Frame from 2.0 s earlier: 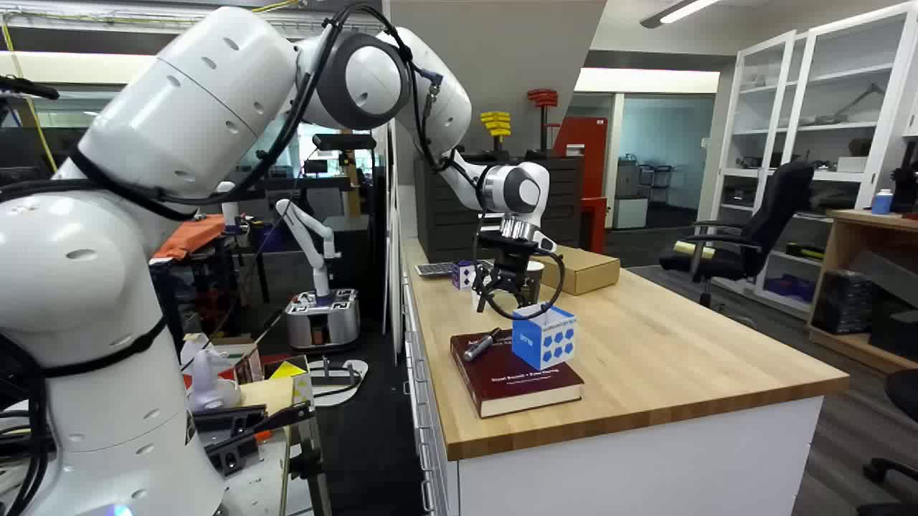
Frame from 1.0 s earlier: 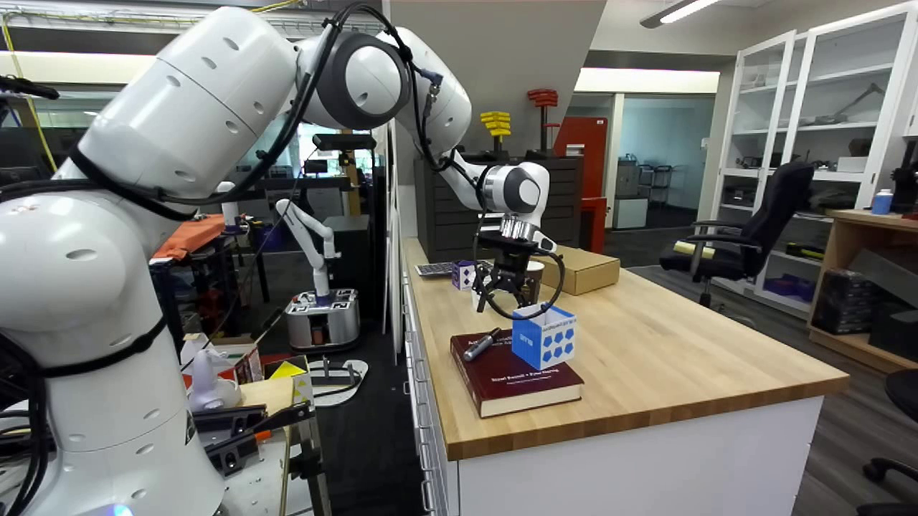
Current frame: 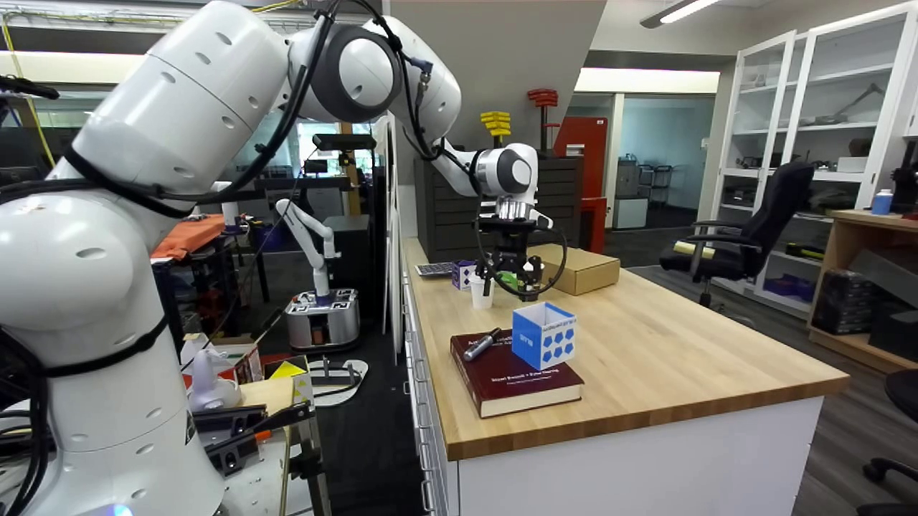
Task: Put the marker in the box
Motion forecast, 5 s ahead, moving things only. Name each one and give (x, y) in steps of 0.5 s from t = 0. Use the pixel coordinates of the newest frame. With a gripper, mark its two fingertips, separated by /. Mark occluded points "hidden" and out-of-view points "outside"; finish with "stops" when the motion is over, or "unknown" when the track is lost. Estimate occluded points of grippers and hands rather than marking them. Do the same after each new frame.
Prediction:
gripper: (524, 301)/(489, 297) (530, 285)/(496, 283) (524, 293)/(492, 289) (515, 303)/(484, 298) (504, 313)/(474, 305) (496, 322)/(467, 312) (495, 322)/(464, 313) (495, 322)/(464, 313) (495, 323)/(463, 314) (505, 319)/(472, 310) (521, 295)/(487, 289)

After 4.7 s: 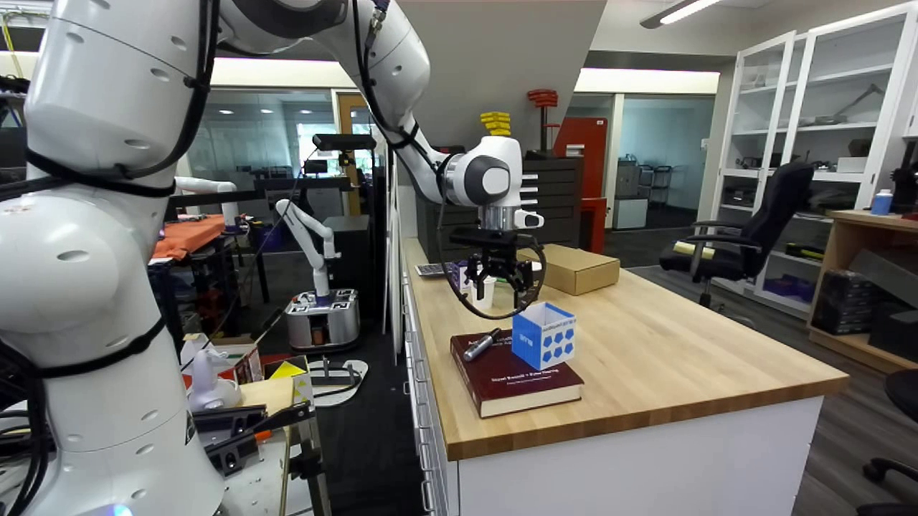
gripper: (517, 307)/(482, 299) (523, 290)/(489, 285) (525, 287)/(491, 282) (524, 285)/(490, 280) (525, 257)/(491, 255) (523, 263)/(489, 260) (519, 288)/(485, 283) (518, 303)/(485, 296) (516, 308)/(483, 301) (514, 317)/(481, 309) (510, 330)/(478, 320)

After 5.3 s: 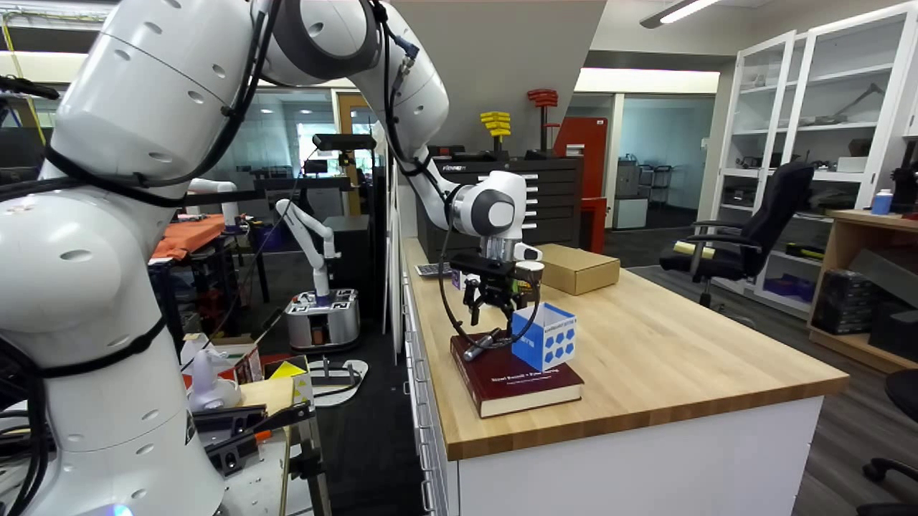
black and grey marker: (482, 344) (482, 344) (481, 343) (489, 326) (500, 304) (511, 281) (528, 284) (545, 289) (554, 297) (542, 314) (534, 325)
gripper: (508, 336)/(476, 325) (506, 341)/(475, 329) (497, 341)/(482, 335) (495, 330)/(486, 327) (504, 289)/(494, 288) (528, 271)/(519, 270) (557, 267)/(547, 267) (575, 267)/(565, 267) (570, 280)/(561, 279) (568, 290)/(557, 288) (564, 294)/(538, 288)

